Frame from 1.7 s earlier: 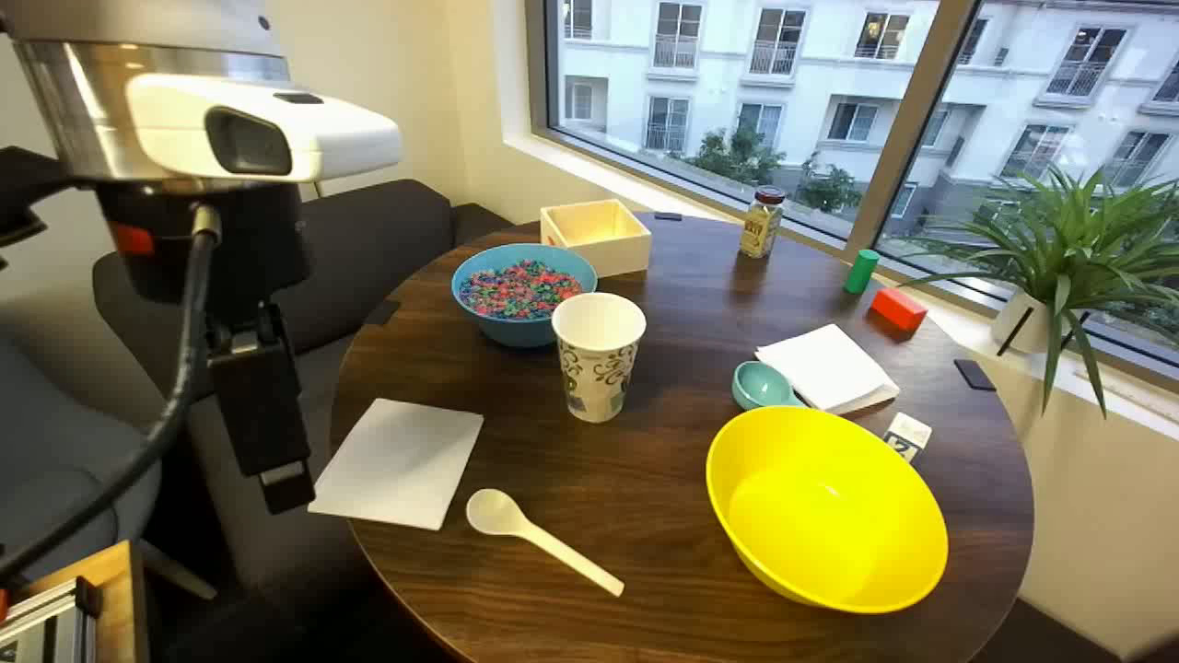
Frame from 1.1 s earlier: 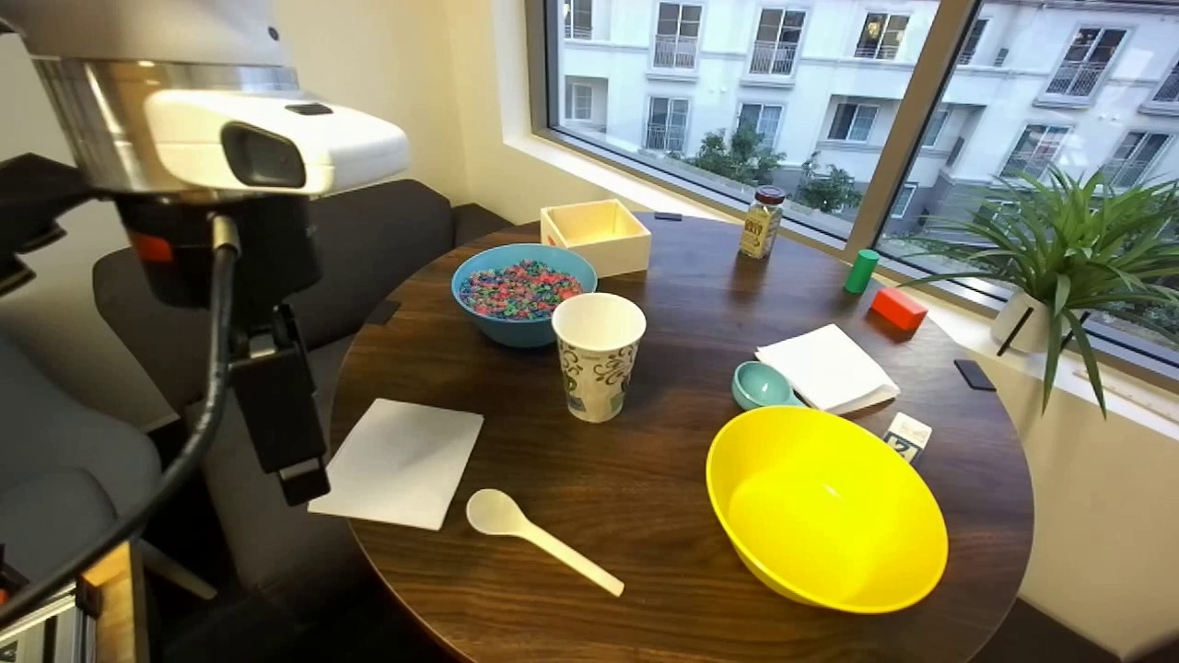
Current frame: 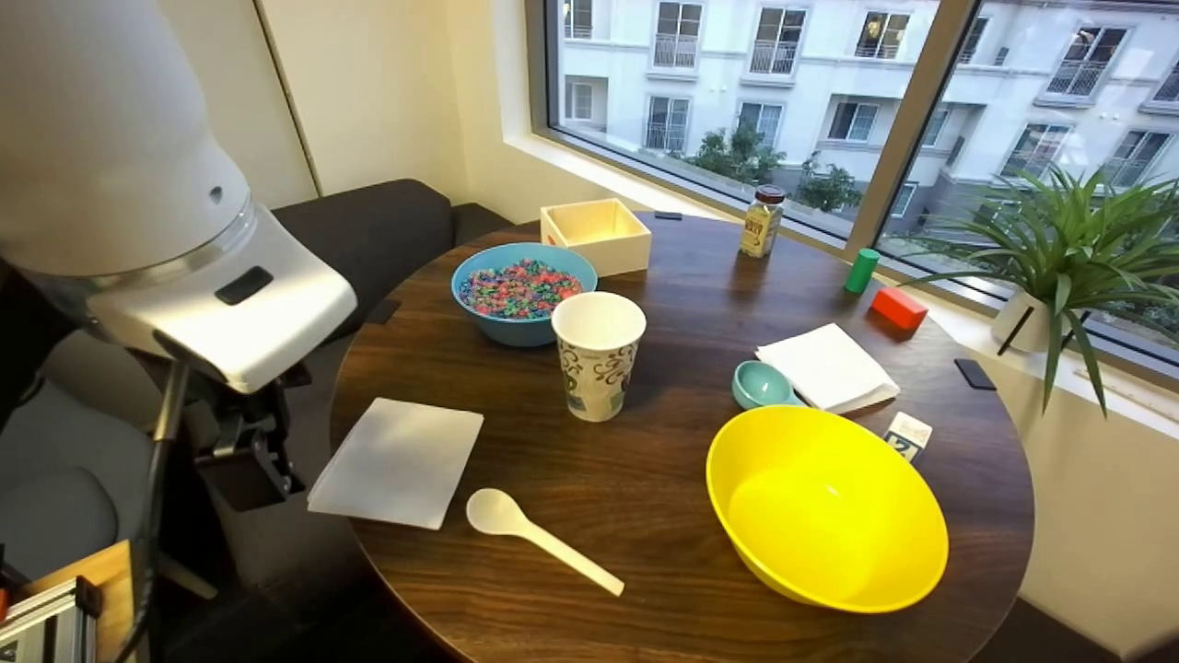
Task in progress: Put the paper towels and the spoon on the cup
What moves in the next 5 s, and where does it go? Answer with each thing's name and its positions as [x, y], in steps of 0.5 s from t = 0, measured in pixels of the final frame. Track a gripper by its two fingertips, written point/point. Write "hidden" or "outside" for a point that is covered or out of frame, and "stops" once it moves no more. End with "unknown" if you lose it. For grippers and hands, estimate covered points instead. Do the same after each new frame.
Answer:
white paper towels: [398, 462] [398, 462] [398, 462] [398, 462] [398, 462] [398, 461] [397, 455] [396, 448] [396, 444] stops
gripper: [296, 484]/[300, 387] [287, 511]/[294, 404] [268, 552]/[276, 442] [304, 552]/[301, 451] [340, 535]/[328, 439] [338, 522]/[330, 454] [326, 494]/[323, 469] [326, 475]/[325, 468] [328, 453]/[327, 447] [324, 430]/[322, 425] [332, 428]/[329, 422]

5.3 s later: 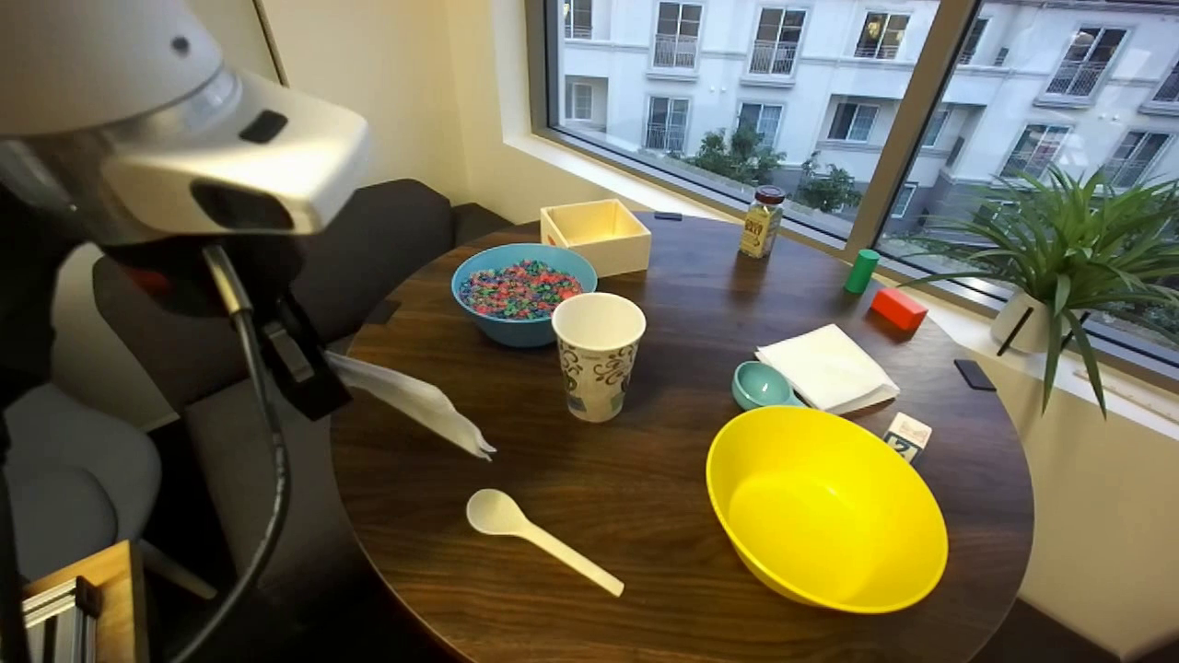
white paper towels: [407, 400] [452, 274] [461, 244] [491, 219] [534, 197] [560, 207] [559, 228] [555, 254] [566, 263] [572, 258] [574, 270]
gripper: [332, 394]/[329, 388] [364, 297]/[359, 294] [376, 265]/[371, 263] [394, 252]/[389, 251] [461, 224]/[455, 224] [485, 228]/[479, 227] [487, 255]/[480, 254] [483, 282]/[477, 281] [495, 287]/[489, 286] [503, 280]/[497, 279] [509, 291]/[503, 291]

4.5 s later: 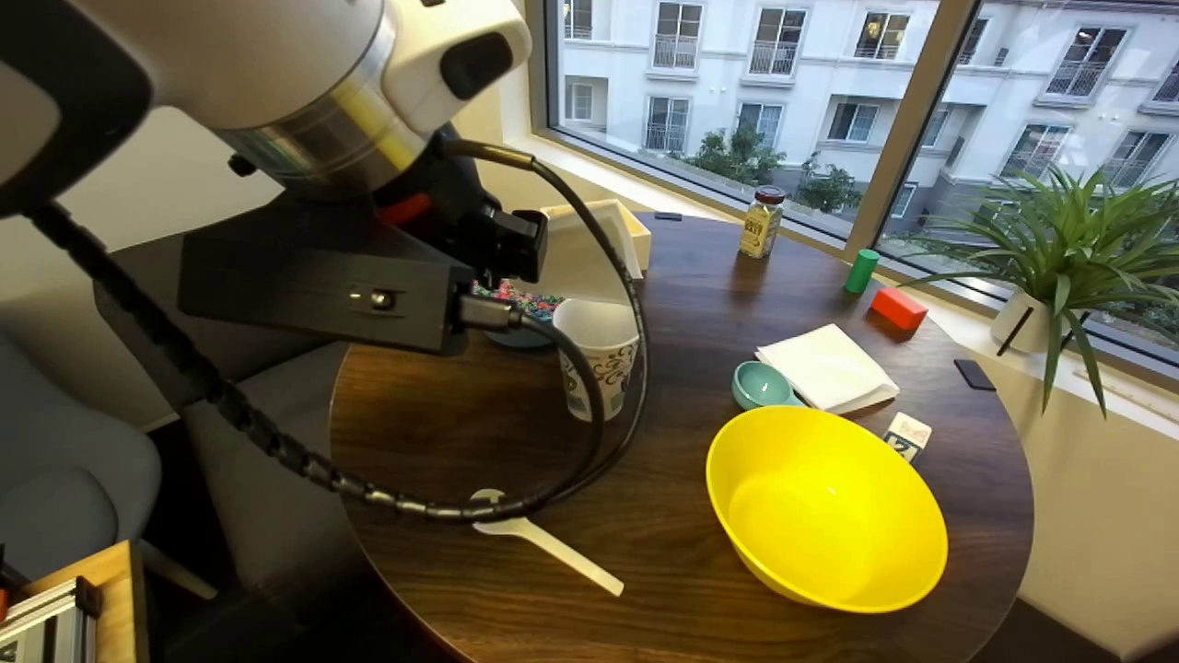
white paper towels: [573, 258] [574, 271] [575, 284] [581, 299] [597, 308] [597, 313] [600, 313] [601, 315] [597, 325] stops
gripper: [504, 280]/[497, 279] [509, 292]/[503, 291] [511, 311]/[505, 310] [519, 337]/[513, 336] [527, 326]/[520, 324] [527, 330]/[521, 328] [531, 329]/[525, 327] [532, 333]/[526, 330] [536, 340]/[525, 335] [566, 355]/[504, 327] [566, 362]/[479, 321]

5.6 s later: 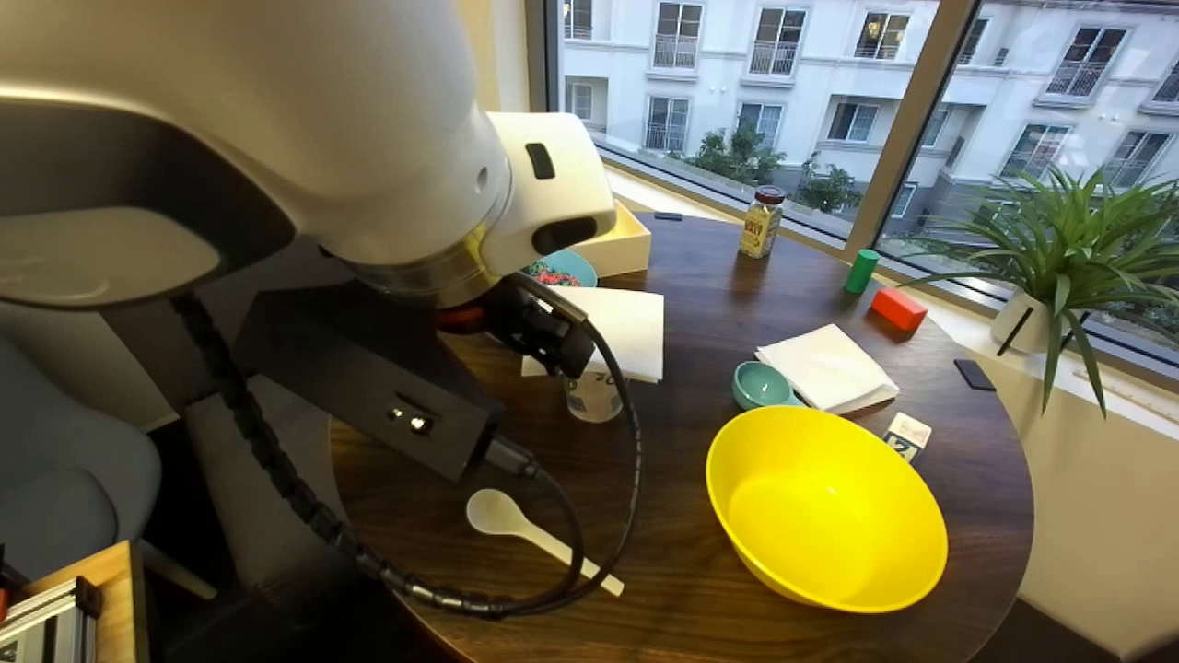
gripper: [555, 362]/[468, 321] [540, 392]/[453, 344] [504, 421]/[428, 348] [506, 431]/[434, 354] [533, 518]/[493, 411] [521, 566]/[504, 453] [522, 588]/[516, 475] [530, 573]/[528, 514] [542, 590]/[538, 499] [548, 575]/[546, 516] [552, 557]/[551, 541]

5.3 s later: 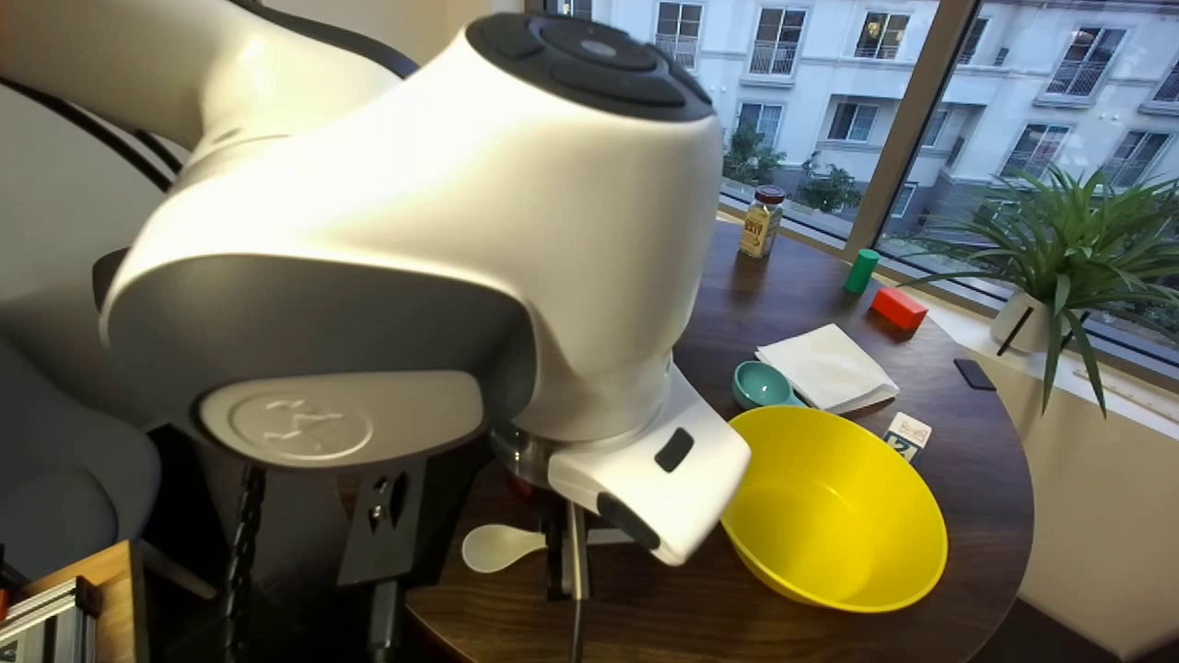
cream plastic spoon: [547, 541] [557, 462] [567, 379] [576, 301] [587, 298] [584, 293] [581, 294] [579, 296] [575, 306] [581, 315] [584, 315]
gripper: [562, 548]/[561, 531] [570, 496]/[568, 479] [593, 376]/[588, 361] [594, 300]/[589, 288] [606, 302]/[601, 290] [603, 296]/[598, 284] [597, 299]/[594, 288] [597, 301]/[594, 289] [592, 311]/[589, 300] [598, 320]/[596, 309] [609, 315]/[606, 304]

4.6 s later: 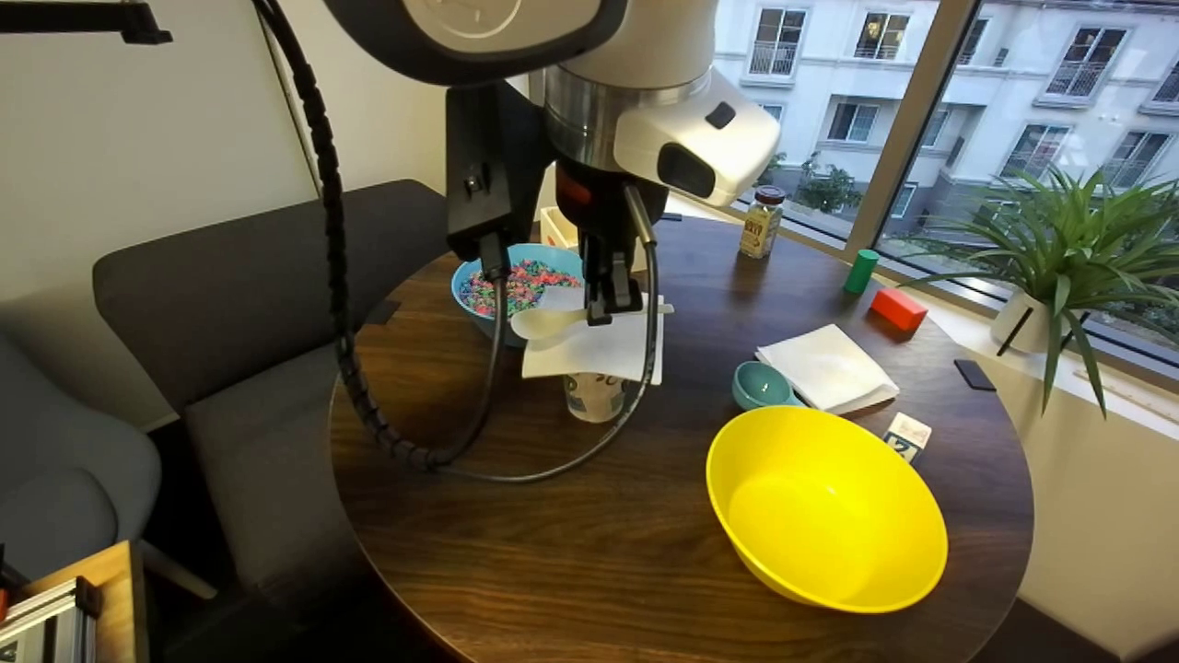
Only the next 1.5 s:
gripper: [599, 321]/[597, 310] [610, 312]/[607, 302] [611, 311]/[607, 300] [621, 323]/[606, 273]

